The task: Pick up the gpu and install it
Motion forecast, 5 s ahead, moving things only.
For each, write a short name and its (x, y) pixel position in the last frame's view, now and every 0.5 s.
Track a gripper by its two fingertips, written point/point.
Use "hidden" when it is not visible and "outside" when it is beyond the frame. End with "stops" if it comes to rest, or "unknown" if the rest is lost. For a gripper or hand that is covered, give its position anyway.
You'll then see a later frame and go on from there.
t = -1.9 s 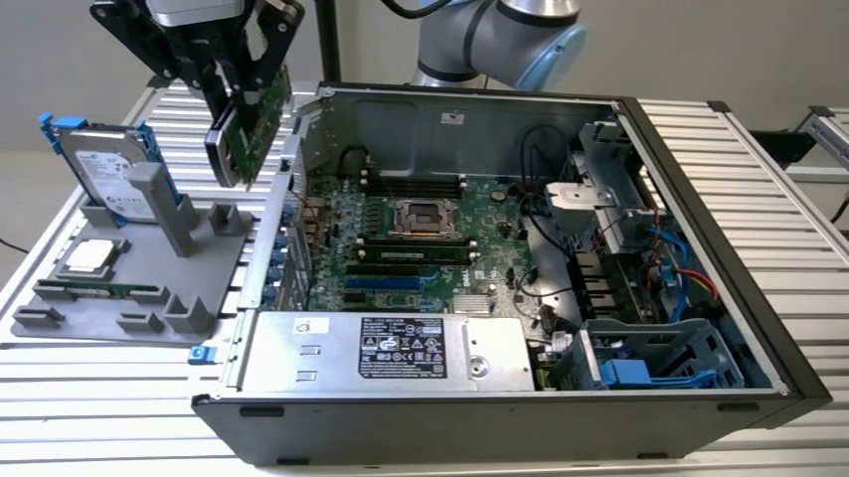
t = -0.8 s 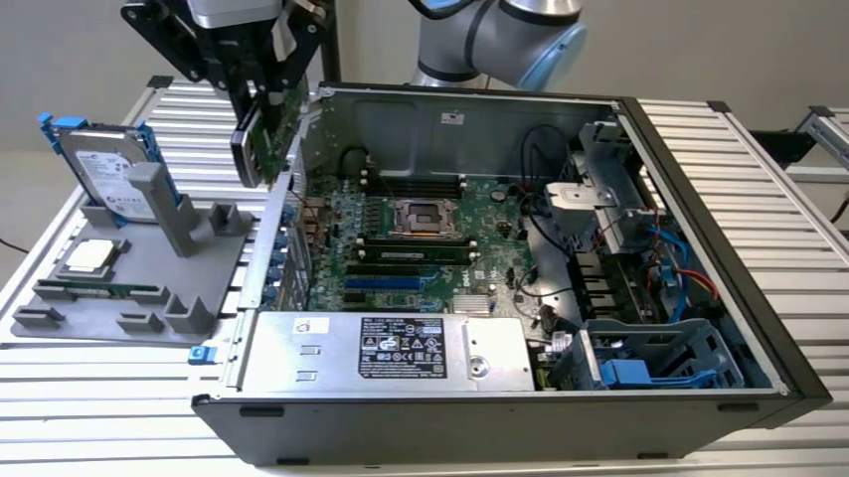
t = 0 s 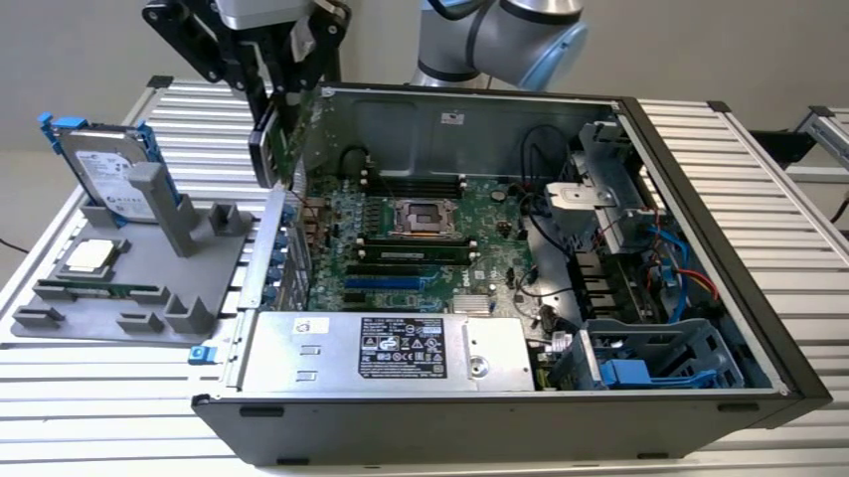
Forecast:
green graphics card: (285, 127) (294, 128) (302, 129) (310, 130) (319, 131) (327, 132) (336, 133) (344, 133) (353, 133) (361, 133) (370, 134)
gripper: (277, 126)/(277, 126) (287, 126)/(287, 126) (297, 126)/(297, 126) (306, 127)/(306, 127) (316, 127)/(316, 127) (325, 127)/(325, 127) (334, 128)/(334, 128) (343, 128)/(343, 128) (352, 128)/(352, 128) (361, 128)/(361, 128) (370, 129)/(370, 129)

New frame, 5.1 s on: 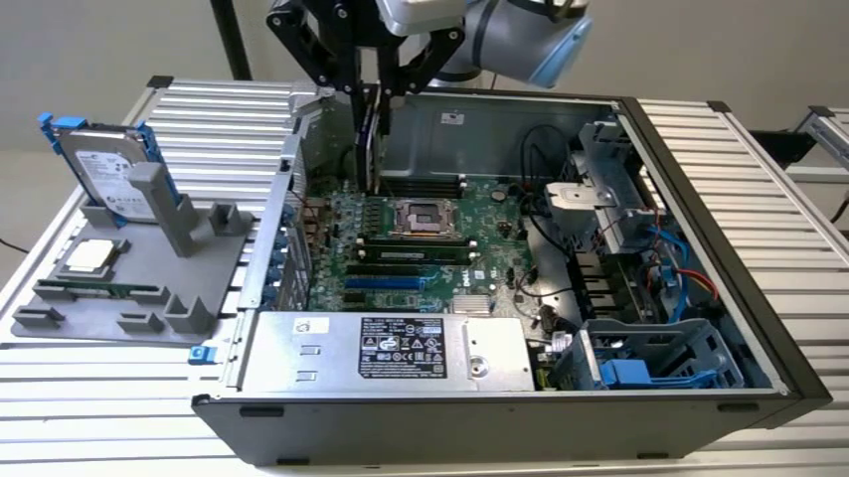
green graphics card: (371, 134) (378, 134) (385, 134) (391, 134) (398, 134) (399, 134) (400, 134) (400, 134) (408, 134) (418, 135) (428, 135)
gripper: (372, 129)/(372, 129) (381, 129)/(381, 129) (389, 129)/(389, 129) (397, 129)/(397, 129) (399, 129)/(399, 129) (399, 129)/(399, 129) (399, 130)/(399, 130) (399, 130)/(399, 130) (406, 130)/(406, 130) (418, 130)/(418, 130) (429, 130)/(429, 130)

